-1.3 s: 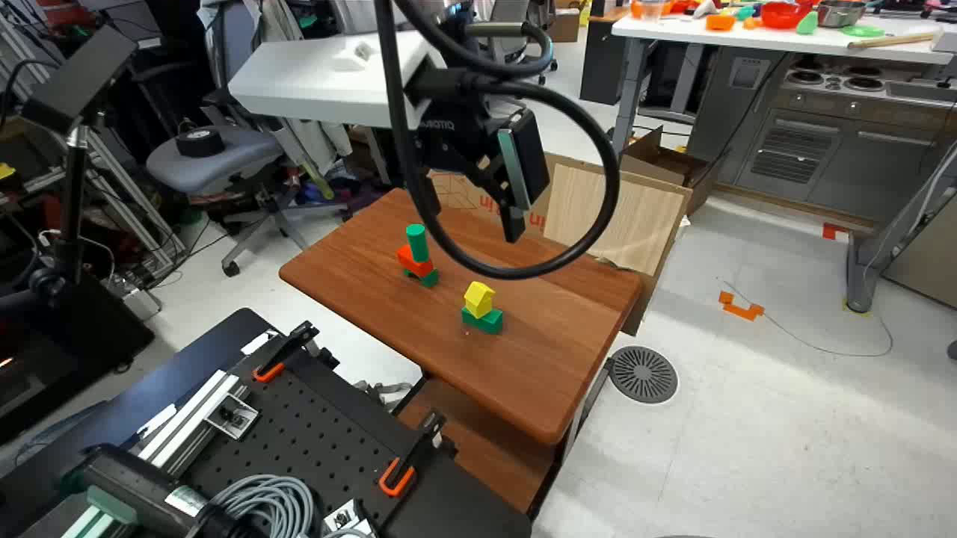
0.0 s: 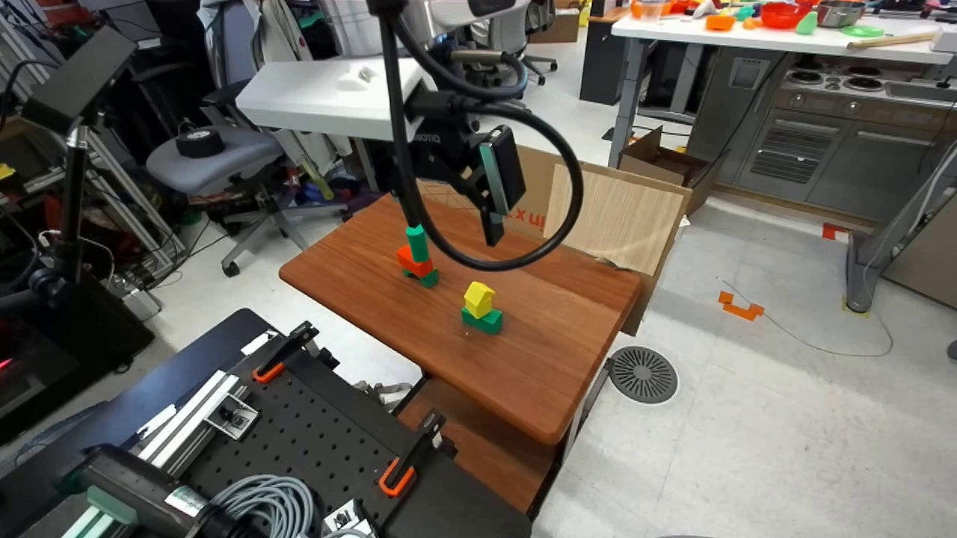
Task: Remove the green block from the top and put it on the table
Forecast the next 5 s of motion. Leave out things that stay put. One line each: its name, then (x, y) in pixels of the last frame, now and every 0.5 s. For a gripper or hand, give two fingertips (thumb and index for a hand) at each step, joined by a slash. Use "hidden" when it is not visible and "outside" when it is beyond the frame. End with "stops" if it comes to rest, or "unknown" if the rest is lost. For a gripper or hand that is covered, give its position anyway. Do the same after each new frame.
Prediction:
green cylinder block: (417, 242) (417, 242) (417, 242) (417, 242) (417, 242) (417, 242) (423, 241) (437, 237) (452, 233) (476, 241) (508, 257)
human hand: outside outside outside outside (878, 238)/(885, 249) (794, 153)/(800, 166) (699, 61)/(703, 74) (629, 53)/(633, 66) (559, 45)/(562, 57) outside outside
gripper: (495, 241)/(423, 225) (457, 224)/(396, 210) (437, 225)/(386, 210) (420, 226)/(377, 210) (423, 229)/(384, 213) (428, 236)/(390, 221) (439, 246)/(407, 234) (432, 250)/(418, 244) (447, 243)/(433, 238) (498, 248)/(483, 242) (523, 266)/(509, 260)

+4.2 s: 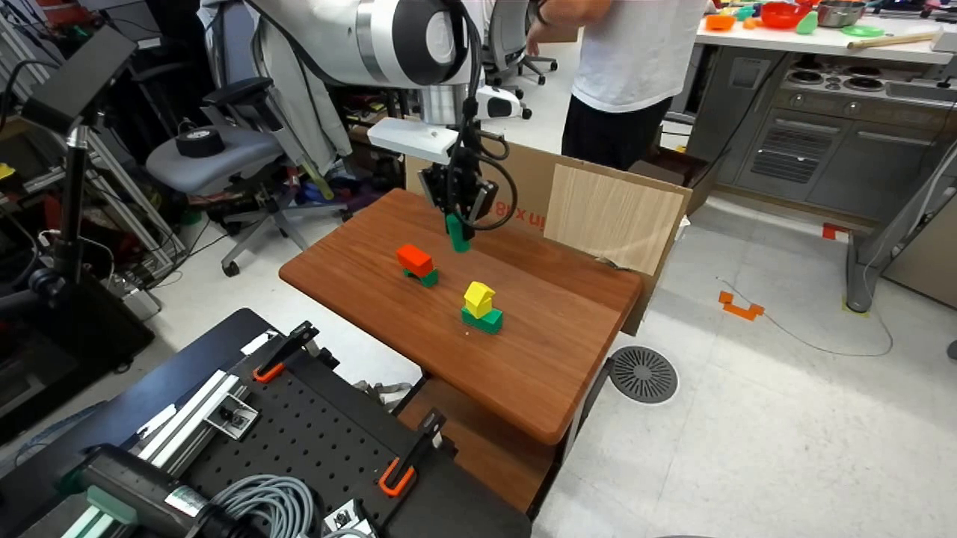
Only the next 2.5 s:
green cylinder block: (458, 232) (489, 247) (520, 263) stops
gripper: (467, 238)/(453, 232) (510, 259)/(496, 253) (529, 268)/(514, 261) (550, 265)/(512, 250) (551, 229)/(501, 217) (530, 218)/(478, 206)

